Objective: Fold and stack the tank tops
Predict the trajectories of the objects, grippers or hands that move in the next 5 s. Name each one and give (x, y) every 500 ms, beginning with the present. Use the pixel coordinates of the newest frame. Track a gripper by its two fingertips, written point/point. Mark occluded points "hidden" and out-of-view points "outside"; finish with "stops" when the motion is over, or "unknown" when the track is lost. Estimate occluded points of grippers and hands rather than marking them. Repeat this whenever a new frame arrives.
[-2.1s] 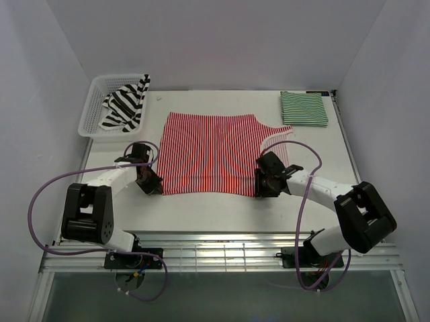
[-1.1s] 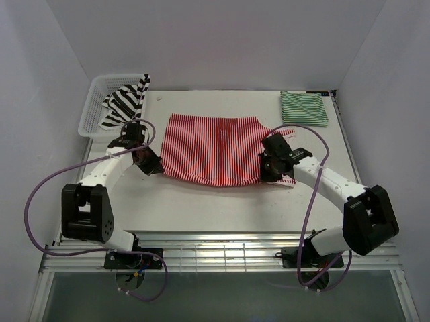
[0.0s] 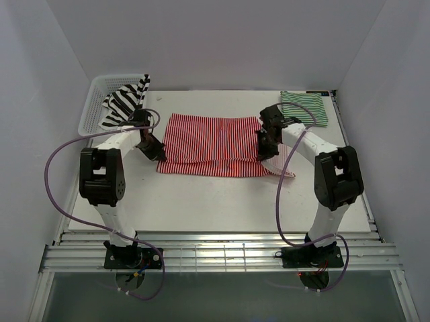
red and white striped tank top: (221, 147) (221, 146) (221, 146) (221, 146) (221, 145) (222, 153) (222, 161) (222, 165) stops
left gripper: (165, 161)/(167, 159) (157, 162)/(172, 146) (159, 161)/(179, 143) (164, 163)/(184, 145) (166, 168)/(185, 150) (165, 178)/(185, 161) (162, 170)/(183, 153) (159, 143)/(181, 128) (160, 136)/(179, 127) (165, 135)/(173, 132) (168, 134)/(171, 132)
right gripper: (257, 160)/(259, 161) (255, 152)/(264, 152) (257, 160)/(272, 160) (262, 167)/(281, 168) (270, 165)/(290, 169) (275, 174)/(296, 181) (272, 166)/(292, 172) (263, 138)/(283, 141) (256, 126)/(275, 127) (255, 129)/(275, 130) (250, 127)/(268, 127)

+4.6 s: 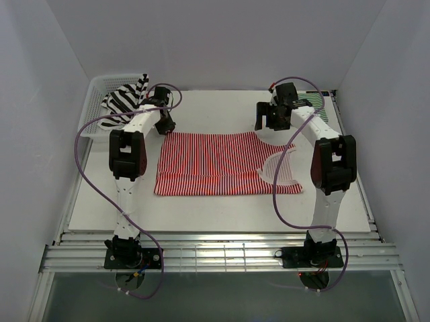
red and white striped tank top: (222, 165) (222, 165) (222, 165) (222, 165) (222, 165) (222, 166) (222, 165) (223, 166) (225, 170) (226, 172) (226, 174)
left gripper: (167, 134)/(171, 132) (168, 134)/(171, 132) (168, 134)/(171, 132) (168, 134)/(171, 132) (168, 134)/(171, 133) (168, 139)/(171, 138) (167, 135)/(170, 133) (167, 134)/(170, 132) (167, 144)/(170, 142) (166, 149)/(169, 147) (166, 152)/(170, 150)
right gripper: (255, 129)/(275, 130) (249, 127)/(266, 126) (249, 128)/(262, 128) (250, 131)/(258, 131) (253, 132)/(255, 133) (253, 133)/(256, 134) (254, 134)/(257, 135) (258, 135)/(260, 137) (259, 146)/(261, 148) (260, 153)/(263, 155) (261, 158)/(263, 160)

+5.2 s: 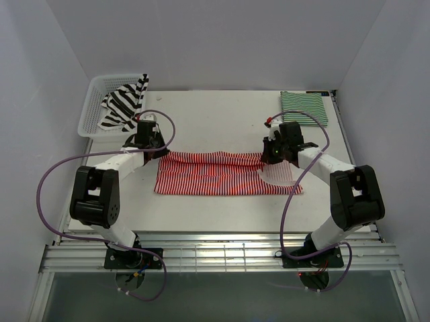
red and white striped tank top: (226, 174) (226, 174) (226, 174) (226, 174) (226, 176) (225, 178) (224, 178) (217, 175) (215, 176) stops
left gripper: (167, 154)/(170, 152) (166, 161)/(169, 159) (158, 158)/(176, 148) (161, 159)/(188, 144) (166, 171)/(189, 158) (163, 175)/(187, 162) (170, 176)/(195, 165) (171, 193)/(195, 177) (173, 192)/(200, 176) (175, 192)/(205, 174) (161, 201)/(190, 181)
right gripper: (261, 160)/(263, 162) (261, 163)/(263, 165) (255, 165)/(268, 167) (245, 165)/(265, 165) (241, 171)/(261, 170) (250, 170)/(270, 172) (260, 175)/(279, 180) (245, 146)/(260, 151) (232, 147)/(248, 148) (220, 148)/(236, 146) (219, 172)/(236, 169)

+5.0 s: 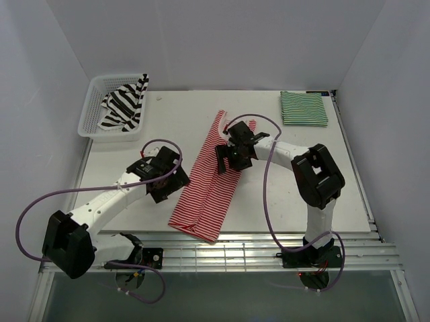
red and white striped tank top: (214, 177) (224, 152) (226, 150) (226, 150) (226, 150) (226, 150) (226, 155) (226, 153) (225, 143) (224, 133) (223, 128)
left gripper: (161, 202)/(189, 182) (171, 202)/(197, 189) (185, 205)/(208, 195) (194, 205)/(211, 198) (203, 206)/(213, 201) (209, 204)/(212, 202) (205, 210)/(208, 208) (207, 202)/(209, 200) (207, 175)/(210, 173) (206, 148)/(209, 146) (204, 134)/(207, 132)
right gripper: (219, 173)/(236, 170) (226, 142)/(242, 141) (229, 143)/(248, 140) (236, 170)/(255, 169) (244, 197)/(262, 199) (246, 200)/(255, 201) (251, 207)/(254, 208) (249, 198)/(252, 199) (246, 171)/(248, 173) (243, 145)/(246, 147) (243, 131)/(245, 133)

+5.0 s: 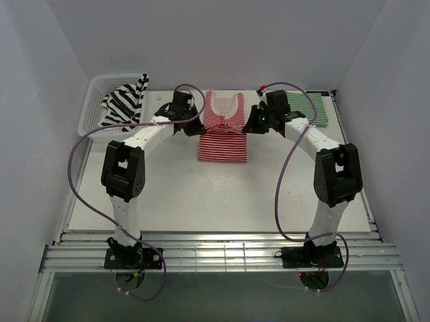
red and white striped tank top: (223, 128) (223, 128) (223, 128) (223, 128) (223, 128) (223, 128) (224, 135) (225, 147) (226, 160) (227, 163) (227, 164)
left gripper: (204, 133)/(207, 131) (205, 137)/(207, 135) (200, 136)/(216, 129) (194, 147)/(214, 139) (193, 156)/(207, 151) (197, 160)/(202, 157) (199, 163)/(201, 161) (199, 170)/(202, 168) (200, 176)/(202, 174) (200, 169)/(202, 167) (201, 159)/(203, 157)
right gripper: (243, 130)/(245, 132) (241, 133)/(244, 135) (236, 132)/(247, 134) (237, 143)/(252, 146) (237, 154)/(253, 158) (238, 158)/(250, 162) (242, 162)/(249, 166) (248, 169)/(252, 172) (253, 176)/(256, 178) (254, 170)/(256, 172) (251, 163)/(254, 165)

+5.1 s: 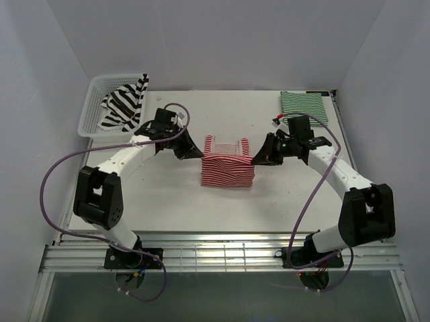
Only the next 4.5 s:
red and white striped tank top: (227, 164) (225, 160) (225, 156) (226, 152) (226, 150) (226, 149) (226, 144) stops
left gripper: (202, 158)/(204, 156) (202, 144)/(204, 142) (203, 140)/(205, 138) (202, 137)/(210, 131) (201, 135)/(217, 125) (205, 133)/(222, 124) (209, 131)/(225, 121) (207, 130)/(224, 120) (209, 143)/(228, 135) (206, 154)/(224, 146)
right gripper: (251, 162)/(253, 164) (247, 149)/(250, 151) (247, 142)/(249, 144) (246, 137)/(252, 141) (241, 133)/(253, 138) (235, 131)/(250, 136) (231, 127)/(245, 132) (234, 126)/(250, 129) (229, 144)/(248, 146) (231, 151)/(247, 153)

